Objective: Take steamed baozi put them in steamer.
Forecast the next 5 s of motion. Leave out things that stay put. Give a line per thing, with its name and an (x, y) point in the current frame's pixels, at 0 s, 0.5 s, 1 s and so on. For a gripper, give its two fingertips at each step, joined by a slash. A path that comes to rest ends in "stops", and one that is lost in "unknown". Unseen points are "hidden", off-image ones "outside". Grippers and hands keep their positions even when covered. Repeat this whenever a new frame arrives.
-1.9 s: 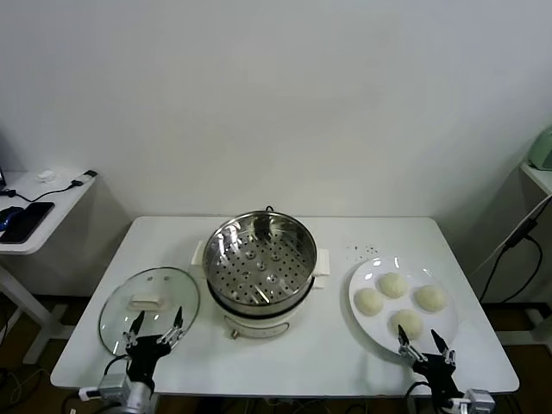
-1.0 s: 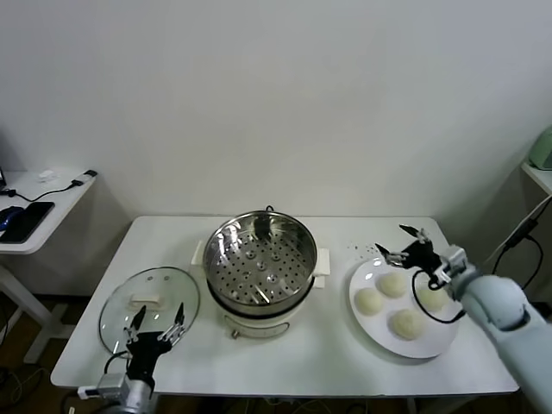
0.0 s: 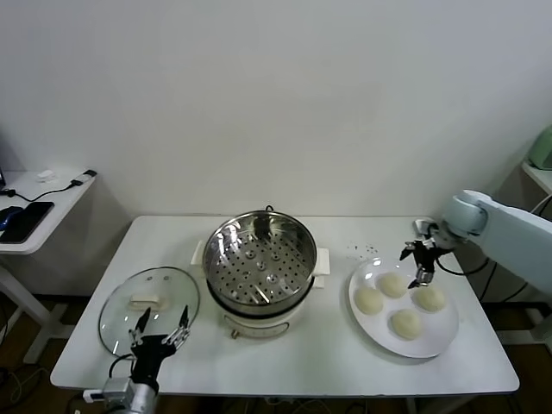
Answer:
white steamed baozi: (393, 285) (393, 284) (392, 283) (392, 273) (331, 234) (286, 229) (273, 235) (267, 237) stops
robot's left gripper: (148, 306)/(184, 304) (150, 309)/(187, 306) (153, 311)/(189, 309) (154, 311)/(190, 309) (155, 306)/(192, 305) stops
robot's right gripper: (396, 262)/(403, 290) (390, 271)/(396, 298) (390, 275)/(394, 294) (382, 252)/(386, 267) (309, 215)/(322, 229) (274, 232)/(292, 237) (261, 238)/(277, 241) (253, 236)/(280, 243) (259, 222)/(291, 232) (327, 218)/(360, 236) (379, 251)/(394, 283)

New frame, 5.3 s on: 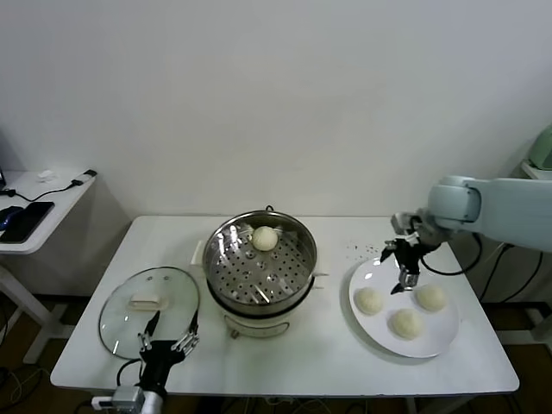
white steamed baozi: (369, 301) (369, 301) (369, 300) (371, 288) (327, 267) (274, 249) (248, 254) (236, 261) stops
robot's right gripper: (383, 270)/(391, 302) (375, 285)/(379, 314) (367, 291)/(370, 312) (371, 270)/(376, 291) (327, 220)/(331, 243) (264, 232)/(266, 255) (243, 246)/(244, 267) (236, 250)/(236, 273) (247, 233)/(250, 263) (346, 221)/(356, 251) (401, 273)/(412, 305)

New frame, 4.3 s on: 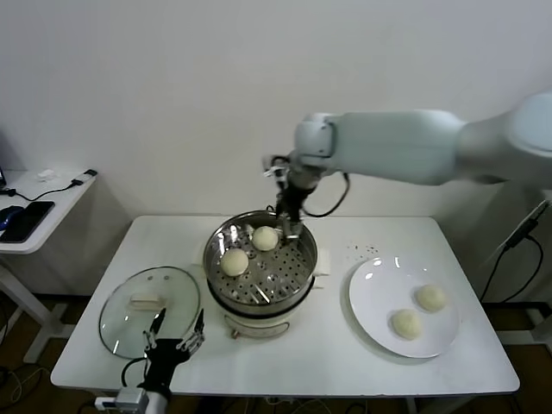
white steamed baozi: (406, 323) (406, 323) (406, 323) (406, 323) (406, 323) (404, 314) (378, 265) (317, 248) (269, 276) (257, 288) (253, 290)
robot's left gripper: (164, 306)/(200, 307) (158, 306)/(195, 305) (157, 310)/(194, 309) (159, 313)/(196, 313) (160, 314)/(197, 313) (160, 314)/(197, 314) (159, 312)/(196, 311) stops
robot's right gripper: (300, 215)/(307, 244) (388, 253)/(400, 285) (406, 293)/(416, 326) (408, 307)/(416, 339) (406, 311)/(413, 340) (404, 309)/(410, 332) (376, 242)/(388, 265) (293, 239)/(317, 254) (254, 278)/(281, 284) (241, 289)/(269, 293) (241, 276)/(277, 282)

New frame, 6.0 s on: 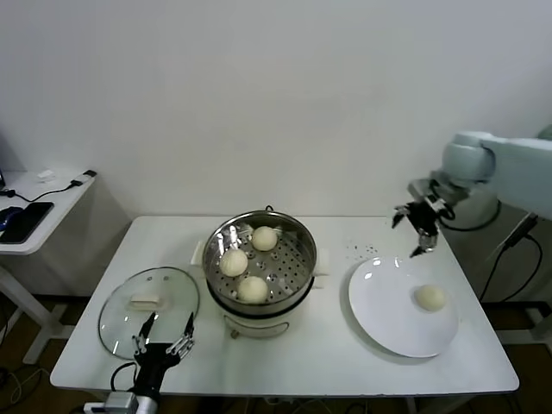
white steamed baozi: (430, 298) (430, 298) (430, 298) (429, 291) (417, 281) (357, 259) (306, 244) (290, 258) (287, 263) stops
robot's right gripper: (402, 236)/(418, 266) (431, 273)/(443, 303) (430, 282)/(439, 311) (429, 288)/(436, 312) (418, 266)/(426, 289) (351, 223)/(359, 248) (301, 238)/(307, 263) (291, 251)/(295, 274) (286, 251)/(290, 280) (283, 225)/(285, 255) (298, 158)/(283, 187)

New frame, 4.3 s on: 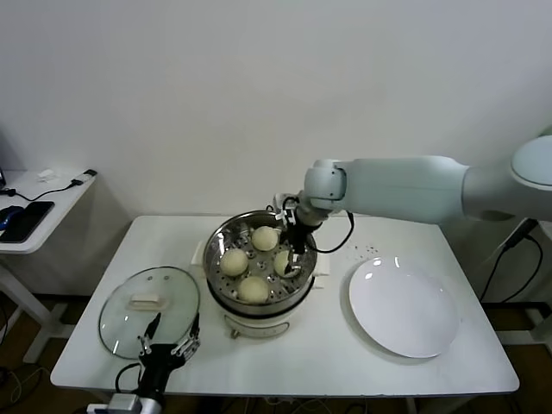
glass lid with white handle: (149, 312) (149, 312) (149, 312) (149, 312) (149, 312) (149, 312) (149, 312) (149, 312) (149, 312) (148, 313) (137, 305)
robot's left gripper: (159, 311)/(196, 311) (155, 305)/(192, 304) (145, 295)/(183, 294) (135, 288)/(175, 287) (121, 287)/(162, 289) (114, 289)/(146, 302) (127, 297)/(143, 313) (132, 286)/(143, 303) (135, 281)/(143, 296) (139, 288)/(141, 292) (131, 285)/(132, 287)
robot's right gripper: (283, 243)/(288, 273) (284, 182)/(277, 213) (342, 154)/(318, 177) (396, 199)/(366, 210) (416, 267)/(385, 271) (421, 302)/(388, 302) (420, 308)/(387, 307) (422, 312)/(389, 310) (420, 315)/(387, 312) (415, 312)/(382, 311) (414, 310)/(381, 309)

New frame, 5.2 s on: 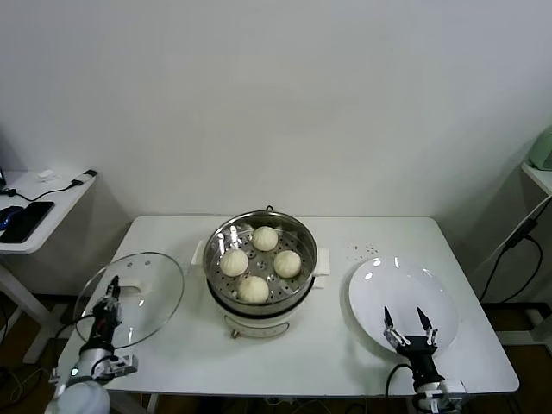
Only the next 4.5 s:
glass lid with white handle: (129, 300) (133, 264) (188, 253) (241, 251) (266, 253) (264, 254) (262, 256) stops
robot's left gripper: (119, 276)/(121, 278) (113, 238)/(115, 240) (171, 224)/(172, 226) (226, 221)/(227, 223) (251, 224)/(252, 226) (251, 227)/(252, 230) (252, 230)/(253, 232) (253, 224)/(257, 238) (233, 216)/(256, 240) (153, 232)/(194, 241)
robot's right gripper: (415, 310)/(382, 309) (415, 310)/(382, 310) (414, 310)/(381, 310) (419, 313)/(385, 313) (423, 314)/(389, 313) (426, 311)/(391, 310) (425, 312)/(390, 311) (420, 311)/(386, 310) (417, 310)/(383, 310) (421, 305)/(386, 305)

